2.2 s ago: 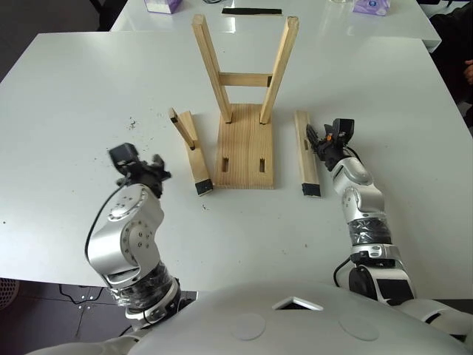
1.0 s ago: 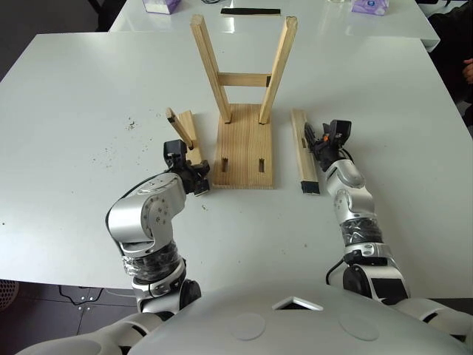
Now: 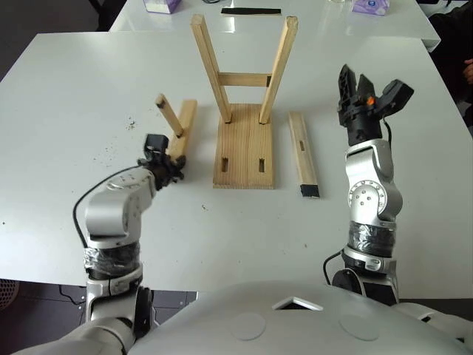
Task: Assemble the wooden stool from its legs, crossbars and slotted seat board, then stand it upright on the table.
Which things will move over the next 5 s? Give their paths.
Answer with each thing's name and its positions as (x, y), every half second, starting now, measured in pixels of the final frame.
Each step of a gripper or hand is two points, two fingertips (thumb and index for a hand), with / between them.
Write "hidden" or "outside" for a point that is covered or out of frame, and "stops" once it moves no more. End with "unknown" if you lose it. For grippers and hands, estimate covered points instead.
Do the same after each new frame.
wooden leg with crossbar: (178, 135) (169, 11) (238, 33) (251, 50) (262, 59) (269, 55) (277, 52) (285, 121) stops
left gripper: (183, 156)/(167, 155) (174, 0)/(161, 0) (242, 87)/(220, 72) (249, 112)/(230, 91) (245, 125)/(228, 104) (222, 123)/(207, 107) (200, 120)/(187, 111) (146, 92)/(139, 99) (154, 95)/(147, 102) (160, 102)/(151, 110) (166, 108)/(154, 118)
right gripper: (345, 64)/(362, 74) (285, 0)/(307, 0) (290, 18)/(288, 10) (279, 34)/(271, 20) (272, 44)/(263, 25) (274, 44)/(272, 26) (275, 44)/(280, 26) (277, 127)/(279, 108) (279, 124)/(279, 106) (278, 128)/(278, 109) (278, 131)/(276, 112)
human hand on the right: (465, 62)/(463, 72) (462, 60)/(460, 70) (463, 61)/(461, 71) outside outside outside outside outside (436, 46)/(434, 61) outside outside

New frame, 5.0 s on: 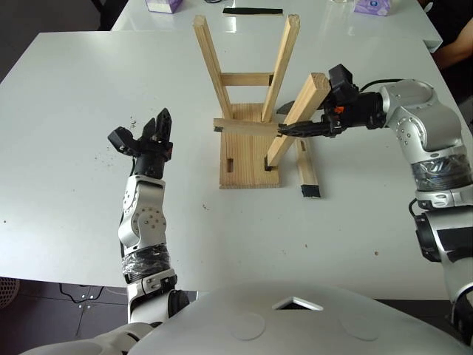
wooden leg with crossbar: (285, 122) (275, 134) stops
slotted wooden leg: (303, 153) (303, 153) (303, 153) (303, 153) (303, 153) (302, 151) (302, 150) (328, 120) (368, 77) hidden (303, 26)
left gripper: (166, 108)/(154, 118) (181, 117)/(168, 125) (182, 120)/(168, 127) (167, 126)/(154, 135) (143, 143)/(130, 154) (142, 143)/(129, 154) (141, 144)/(127, 155) (126, 108)/(115, 119) (105, 54)/(98, 64) outside (225, 0)/(203, 0)
right gripper: (278, 131)/(276, 112) (267, 145)/(268, 124) (267, 151)/(270, 129) (282, 156)/(293, 134) (289, 157)/(308, 146) (293, 161)/(312, 151) (298, 165)/(316, 157) (319, 140)/(337, 138) (333, 59)/(351, 64) (305, 12)/(323, 4) (292, 42)/(309, 14)

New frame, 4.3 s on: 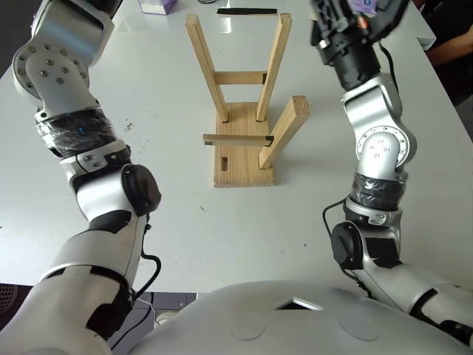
slotted wooden seat with two legs: (245, 115) (245, 115) (245, 115) (245, 115) (245, 115) (245, 115) (245, 115) (245, 118) (240, 124) (238, 126) (237, 127)
wooden leg with crossbar: (276, 134) (276, 134) (276, 134) (276, 134) (276, 134) (276, 134) (276, 134) (281, 137) (278, 144) stops
slotted wooden leg: hidden hidden (290, 34) (269, 48) (260, 50) (232, 65) (184, 106) (185, 129) (184, 134) (182, 139) (179, 144)
left gripper: outside outside (229, 0)/(210, 0) (238, 0)/(222, 0) (235, 0)/(221, 0) (214, 25)/(204, 22) (189, 87)/(177, 76) (201, 125)/(191, 110) (203, 136)/(196, 118) (202, 143)/(195, 123) (202, 149)/(193, 128)
right gripper: (310, 0)/(329, 0) (297, 30)/(315, 10) (287, 68)/(305, 36) (283, 102)/(300, 68) (281, 103)/(292, 70) (289, 72)/(295, 49) (306, 12)/(325, 8) (307, 3)/(324, 0) (310, 17)/(324, 6) (309, 22)/(322, 9) (307, 24)/(320, 11)

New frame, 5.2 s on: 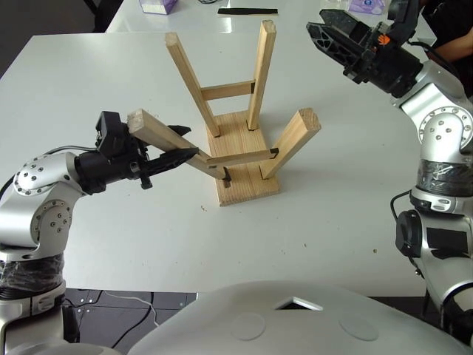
slotted wooden seat with two legs: (236, 128) (237, 128) (239, 126) (239, 120) (236, 116) (234, 112) (234, 109) (233, 107) (232, 110) (230, 113) (231, 114)
wooden leg with crossbar: (279, 146) (282, 146) (282, 143) (281, 137) (279, 128) (278, 121) (278, 116) (274, 115) (271, 118) (268, 123) (268, 125)
slotted wooden leg: (177, 144) (180, 151) (188, 149) (195, 143) (199, 141) (202, 136) (209, 130) (204, 127) (200, 130) (196, 134) (194, 135)
left gripper: (200, 150)/(191, 129) (202, 157)/(195, 135) (209, 156)/(204, 135) (216, 151)/(211, 130) (221, 149)/(214, 128) (224, 144)/(217, 124) (229, 137)/(222, 118) (224, 136)/(218, 116) (211, 141)/(201, 119) (197, 148)/(181, 124) (186, 140)/(171, 123)
right gripper: (307, 24)/(320, 11) (305, 27)/(319, 13) (290, 8)/(307, 0) (225, 63)/(239, 31) (215, 96)/(223, 82) (228, 103)/(230, 100) (237, 57)/(239, 53) (277, 86)/(279, 83) (290, 91)/(292, 88) (294, 85)/(296, 82) (297, 84)/(300, 81)

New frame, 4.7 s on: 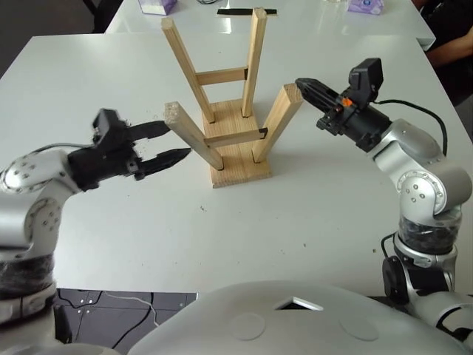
wooden leg with crossbar: (268, 125) (268, 125) (268, 125) (273, 121) (264, 126) (264, 126) (264, 126) (264, 125) (264, 125) (267, 125) (223, 144)
slotted wooden leg: (194, 136) (194, 134) (194, 132) (200, 130) (188, 129) (188, 129) (188, 128) (188, 128) (188, 128) (191, 127) (153, 123)
left gripper: (191, 150)/(173, 126) (183, 133)/(170, 121) (174, 115)/(167, 115) (185, 119)/(179, 121) (132, 123)/(127, 124) outside outside outside (129, 113)/(126, 112) (214, 162)/(211, 160) (205, 160)/(203, 158)
right gripper: (296, 82)/(298, 79) (298, 85)/(302, 82) (301, 87)/(305, 86) (298, 93)/(302, 92) (317, 86)/(321, 84) outside outside outside (282, 77)/(284, 74) (271, 131)/(271, 128) (234, 163)/(234, 160)

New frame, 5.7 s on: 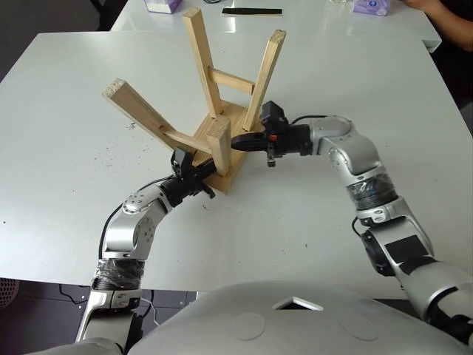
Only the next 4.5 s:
slotted wooden seat with two legs: (226, 118) (229, 117) (232, 115) (237, 116) (244, 120) (247, 121) (247, 121) (250, 120) (251, 119) (256, 119)
slotted wooden leg: (148, 119) (152, 117) (157, 114) (160, 111) (164, 106) (166, 104) (166, 104) (170, 104) (173, 104) (176, 99)
left gripper: (222, 160)/(220, 157) (226, 159)/(224, 156) (229, 159)/(227, 156) (227, 158)/(225, 155) (219, 157)/(216, 154) (210, 166)/(208, 163) (201, 182)/(199, 180) (215, 190)/(214, 187) (219, 189)/(217, 187) (217, 186)/(214, 183)
right gripper: (227, 144)/(227, 141) (235, 140)/(235, 137) (243, 135)/(244, 132) (243, 132)/(243, 129) (228, 146)/(229, 143) (246, 144)/(247, 141) (286, 130)/(287, 127) (290, 134)/(291, 131) (291, 132)/(292, 129) (296, 135)/(297, 132)

